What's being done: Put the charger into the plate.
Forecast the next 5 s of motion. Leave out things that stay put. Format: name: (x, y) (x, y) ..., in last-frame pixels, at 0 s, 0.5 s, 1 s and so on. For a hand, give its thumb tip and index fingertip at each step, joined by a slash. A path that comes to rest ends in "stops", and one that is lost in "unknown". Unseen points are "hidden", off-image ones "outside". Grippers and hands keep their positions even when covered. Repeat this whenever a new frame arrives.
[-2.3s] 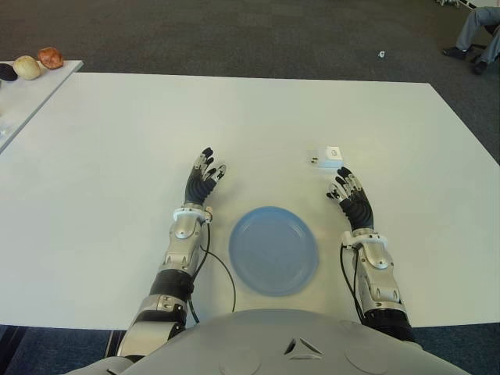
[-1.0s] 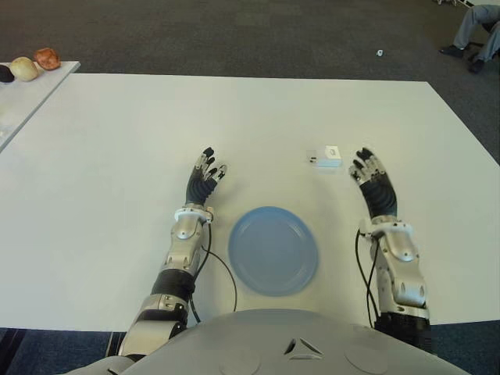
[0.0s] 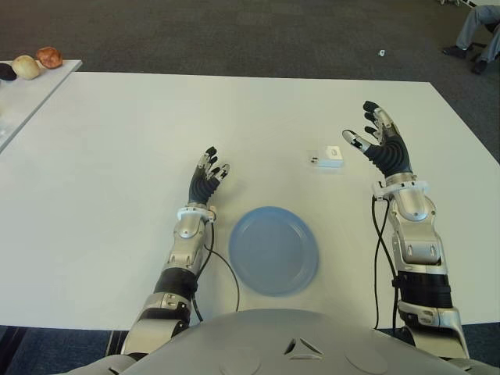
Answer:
white charger: (328, 157) (328, 157) (328, 157) (328, 157) (328, 157) (327, 159) (325, 160) (315, 164) (307, 171) (306, 182) (309, 194)
left robot hand: (228, 165)/(214, 148) (230, 166)/(216, 148) (230, 166)/(216, 149) (230, 168)/(216, 150) (230, 169)/(216, 151) (229, 171)/(215, 153) (227, 173)/(214, 155) (225, 175)/(212, 156) (224, 175)/(210, 156) stops
right robot hand: (343, 131)/(365, 102) (332, 129)/(347, 102) (319, 151)/(330, 126) (316, 156)/(326, 133) (314, 161)/(323, 140) (313, 166)/(321, 144) (312, 170)/(319, 147) (310, 179)/(313, 153) (312, 187)/(309, 161) (316, 197)/(309, 172) (321, 208)/(311, 182)

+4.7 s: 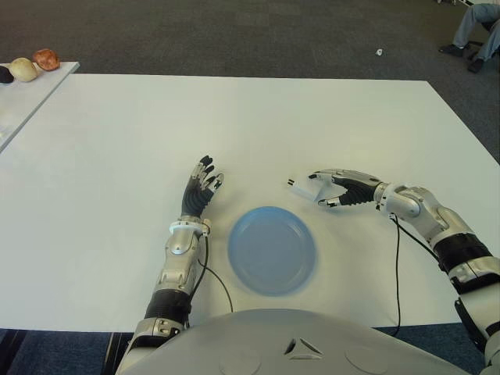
white charger: (306, 187) (310, 198) (312, 196) (316, 191) stops
right robot hand: (318, 202)/(309, 177) (323, 212)/(312, 186) (324, 212)/(314, 185) (326, 200)/(324, 171) (332, 182)/(338, 152) (334, 176)/(343, 145) (326, 165)/(338, 134) (313, 170)/(327, 146) (305, 177)/(321, 156) (302, 184)/(319, 165) (301, 186)/(318, 167)

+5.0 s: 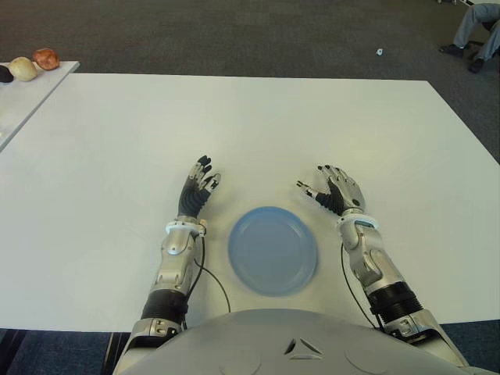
white charger: (316, 191) (316, 191) (316, 191) (316, 191) (316, 191) (318, 190) (322, 188) (326, 186) stops
right robot hand: (301, 186)/(318, 167) (298, 190)/(313, 168) (297, 192)/(310, 170) (295, 195)/(308, 172) (295, 196)/(307, 172) (298, 195)/(310, 172) (303, 195)/(315, 170) (308, 195)/(320, 169) (313, 195)/(324, 170) stops

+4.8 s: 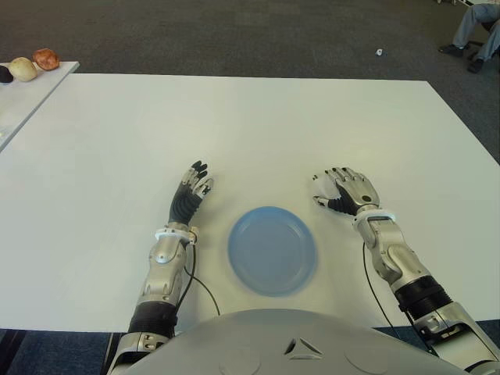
white charger: (330, 187) (328, 188) (327, 189) (327, 191) (326, 196) (325, 199) stops
right robot hand: (314, 197)/(325, 171) (314, 197)/(323, 172) (313, 197)/(319, 172) (309, 194)/(321, 168) (305, 202)/(319, 176) (302, 205)/(317, 181) (301, 206)/(315, 182) stops

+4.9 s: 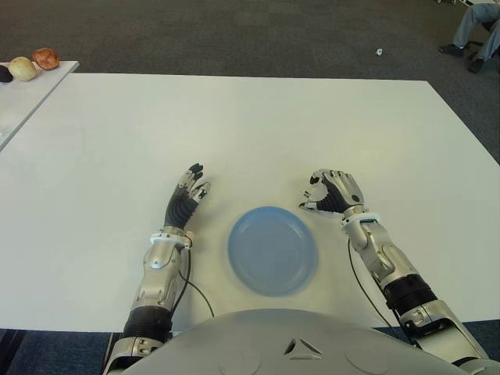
white charger: (322, 199) (322, 199) (321, 199) (321, 199) (321, 191) (323, 178) (313, 174) (300, 181) (292, 189) (276, 209) (272, 221)
right robot hand: (299, 205)/(311, 182) (299, 205)/(311, 181) (299, 206)/(311, 181) (298, 206)/(310, 181) (298, 197)/(312, 170) (299, 183)/(315, 153) (289, 180)/(304, 146) (275, 189)/(288, 152) (267, 198)/(279, 161) (253, 220)/(261, 181) (250, 231)/(259, 194)

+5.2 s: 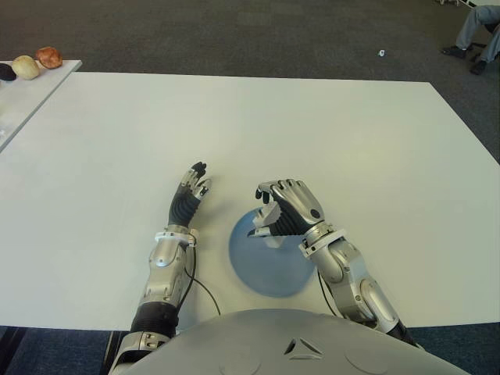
white charger: (270, 224) (267, 227) (265, 234) stops
right robot hand: (248, 234)/(258, 197) (247, 238)/(252, 193) (244, 234)/(247, 184) (246, 228)/(250, 182) (251, 223)/(255, 178) (266, 196)/(279, 152) (280, 177)/(302, 137) (290, 170)/(316, 136) (298, 167)/(327, 140) (303, 176)/(326, 155) (303, 180)/(324, 158)

